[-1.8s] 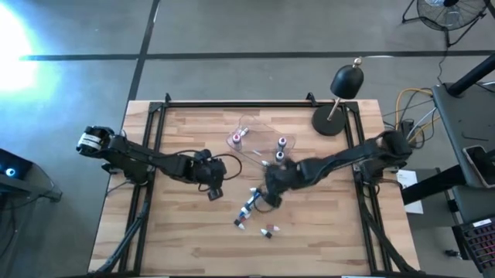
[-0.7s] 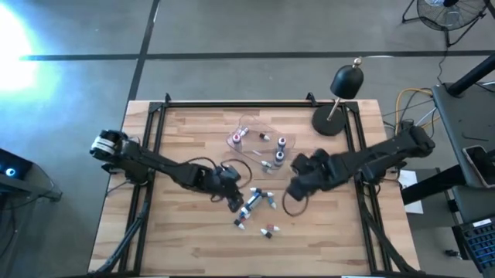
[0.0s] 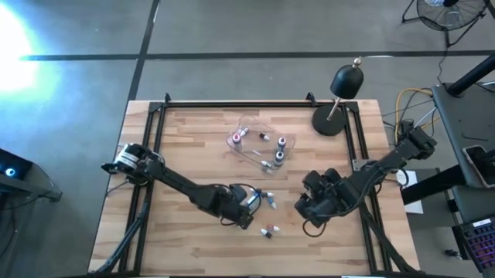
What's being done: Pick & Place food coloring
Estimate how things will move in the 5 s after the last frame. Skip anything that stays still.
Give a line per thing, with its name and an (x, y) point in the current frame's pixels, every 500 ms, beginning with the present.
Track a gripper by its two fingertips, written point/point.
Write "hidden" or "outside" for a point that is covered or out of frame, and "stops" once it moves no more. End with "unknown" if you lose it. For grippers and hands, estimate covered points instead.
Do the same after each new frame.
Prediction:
large blue-capped bottle: (250, 203) (250, 203) (249, 202) (221, 194) (192, 188) (179, 193) (184, 191) (189, 191) stops
robot's left gripper: (240, 206)/(245, 211) (244, 205)/(249, 210) (243, 207)/(247, 211) (229, 203)/(231, 205) (189, 191)/(191, 194) (172, 197)/(174, 200) (177, 195)/(179, 200) (184, 191)/(187, 197) (195, 179)/(198, 185) (196, 176)/(201, 182) (194, 187)/(200, 191)

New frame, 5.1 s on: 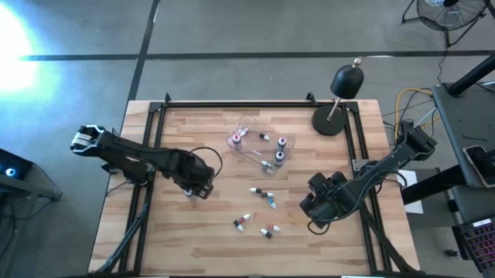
robot's left gripper: (192, 186)/(198, 189) (186, 184)/(193, 188) (185, 189)/(191, 193) (187, 192)/(192, 196) (189, 190)/(193, 194) (193, 190)/(195, 192) (223, 144)/(225, 146) (245, 143)/(246, 146) (247, 149)/(248, 151) (242, 150)/(243, 152) (240, 149)/(241, 153)
robot's right gripper: (309, 194)/(318, 187) (309, 194)/(318, 187) (309, 194)/(318, 187) (309, 194)/(318, 187) (309, 194)/(318, 187) (309, 194)/(318, 187) (307, 186)/(316, 179) (310, 183)/(320, 177) stops

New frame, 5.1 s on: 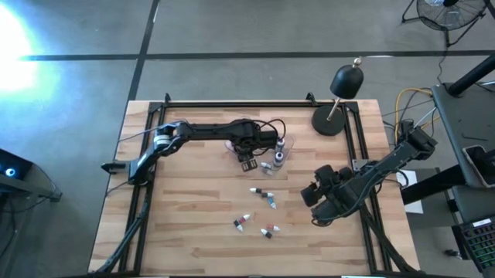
robot's left gripper: (240, 147)/(242, 153) (246, 140)/(248, 147) (237, 174)/(237, 183) (212, 206)/(215, 214) (203, 196)/(205, 204) (200, 188)/(203, 196) stops
robot's right gripper: (312, 182)/(322, 177) (312, 183)/(322, 177) (290, 210)/(296, 199) (281, 235)/(283, 224) (279, 235)/(282, 224) (275, 237)/(279, 226) (273, 239)/(277, 228) (270, 239)/(277, 231) (267, 241)/(274, 233) (272, 246)/(276, 235) (276, 236)/(280, 224)

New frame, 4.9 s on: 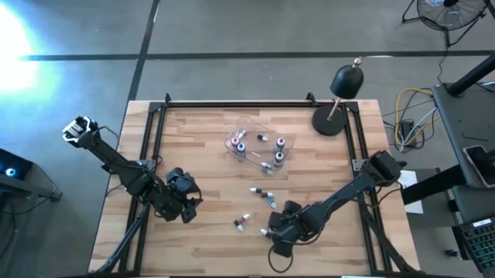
robot's left gripper: (200, 192)/(203, 199) (202, 189)/(204, 196) (202, 189)/(204, 196) (202, 189)/(204, 196) (202, 188)/(204, 195) (203, 181)/(205, 189) (201, 178)/(204, 185) stops
robot's right gripper: (277, 236)/(280, 224) (277, 232)/(279, 220) (275, 236)/(276, 224) (272, 232)/(274, 220) (271, 225)/(273, 220) (262, 160)/(265, 158) (264, 139)/(275, 134) (284, 218)/(292, 209) (275, 248)/(282, 239) (268, 250)/(272, 236) (266, 241)/(269, 227)

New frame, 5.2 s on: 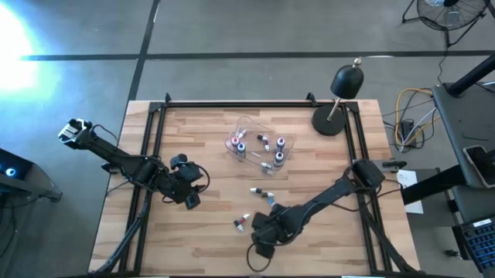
robot's left gripper: (203, 177)/(206, 184) (203, 177)/(206, 184) (203, 177)/(206, 184) (203, 177)/(206, 184) (204, 177)/(206, 184) (205, 177)/(208, 184) (212, 183)/(214, 190) (211, 190)/(213, 197) (211, 192)/(213, 198) (211, 191)/(213, 198) (214, 194)/(216, 200)
robot's right gripper: (263, 239)/(268, 226) (260, 231)/(262, 218) (257, 227)/(259, 215) (257, 225)/(259, 220) (262, 159)/(266, 156) (262, 172)/(271, 162) (270, 216)/(280, 209) (267, 206)/(276, 200) (273, 205)/(275, 204) (267, 160)/(272, 158) (267, 178)/(277, 171)

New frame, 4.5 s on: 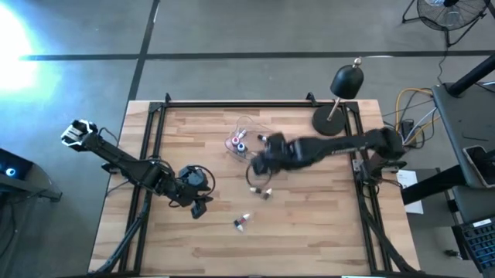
small black bottle: (238, 225) (238, 225) (238, 225) (238, 225) hidden hidden hidden hidden hidden (248, 157) (248, 157)
robot's left gripper: (211, 191)/(213, 198) (214, 194)/(216, 200) (229, 209)/(229, 217) (239, 226)/(235, 233) (241, 227)/(237, 234) (240, 220)/(236, 227) (237, 223)/(235, 226) (242, 203)/(241, 205) (252, 138)/(254, 142) (237, 195)/(234, 204) (240, 215)/(235, 222)
robot's right gripper: (267, 160)/(272, 158) (267, 178)/(277, 171) (285, 224)/(294, 216) (295, 229)/(301, 219) (293, 230)/(299, 219) (292, 229)/(299, 220) (292, 229)/(299, 219) (290, 226)/(298, 217) (287, 222)/(296, 214) (281, 222)/(288, 212) (279, 225)/(285, 215)

